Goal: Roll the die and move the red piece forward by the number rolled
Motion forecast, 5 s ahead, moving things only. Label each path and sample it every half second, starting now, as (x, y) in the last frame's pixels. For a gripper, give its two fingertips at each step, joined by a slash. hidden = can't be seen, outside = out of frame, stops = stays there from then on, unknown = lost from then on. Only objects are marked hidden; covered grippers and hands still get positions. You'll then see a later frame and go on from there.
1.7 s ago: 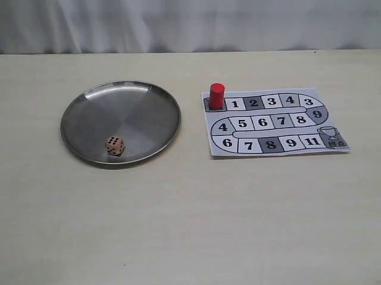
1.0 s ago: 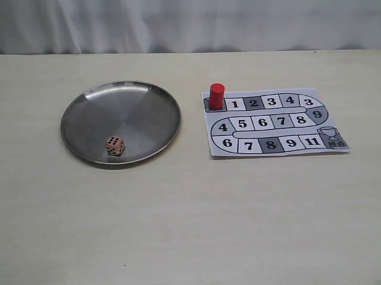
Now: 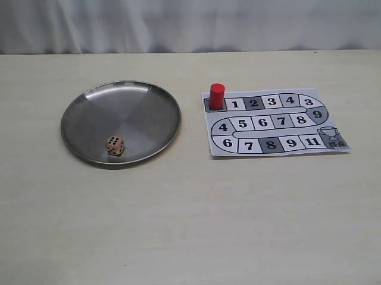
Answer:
wooden die: (115, 146) (115, 146) (115, 146) (115, 146) (115, 146) hidden hidden hidden hidden (262, 129) (286, 133)
robot's right gripper: outside outside (349, 168)/(353, 169) (247, 127)/(266, 126) (142, 125)/(167, 116) (107, 150)/(130, 139) (111, 149)/(126, 140) (204, 56)/(221, 51) (231, 120)/(246, 116) (222, 122)/(257, 111) (248, 74)/(251, 73)

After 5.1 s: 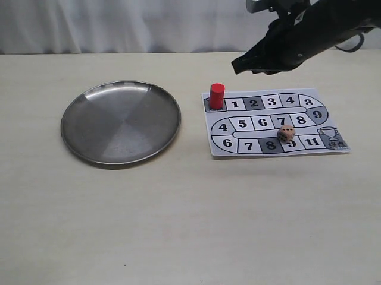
red cylinder game piece: (217, 96) (217, 96) (217, 96) (217, 96) (217, 96) (217, 96) (217, 92) (221, 73) (231, 83) (237, 93) (237, 89)
robot's right gripper: (254, 68)/(256, 67) (290, 119)/(293, 118) (285, 148)/(287, 148) (285, 148)/(287, 147) (273, 104)/(275, 104) (207, 76)/(236, 69) (207, 102)/(221, 98) (207, 100)/(221, 97) (227, 63)/(243, 61) (225, 103)/(240, 101) (226, 94)/(241, 92)

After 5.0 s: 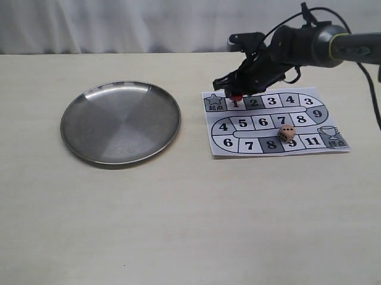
red cylinder game piece: (237, 89) (247, 94) (256, 93) (263, 72) (275, 75) (272, 95) stops
robot's right gripper: (226, 94)/(241, 92) (244, 79)/(260, 75) (244, 105)/(259, 101) (252, 67)/(269, 62) (263, 94)/(279, 90) (261, 102)/(277, 98) (262, 98)/(277, 94) (263, 95)/(280, 93) (259, 89)/(287, 86) (293, 26)/(308, 23) (325, 17)/(328, 17)

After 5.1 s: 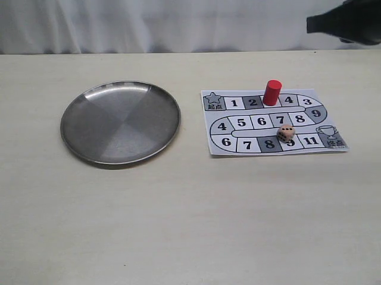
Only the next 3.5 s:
robot's right gripper: (331, 27)/(334, 27) (365, 96)/(368, 96) outside outside outside stops

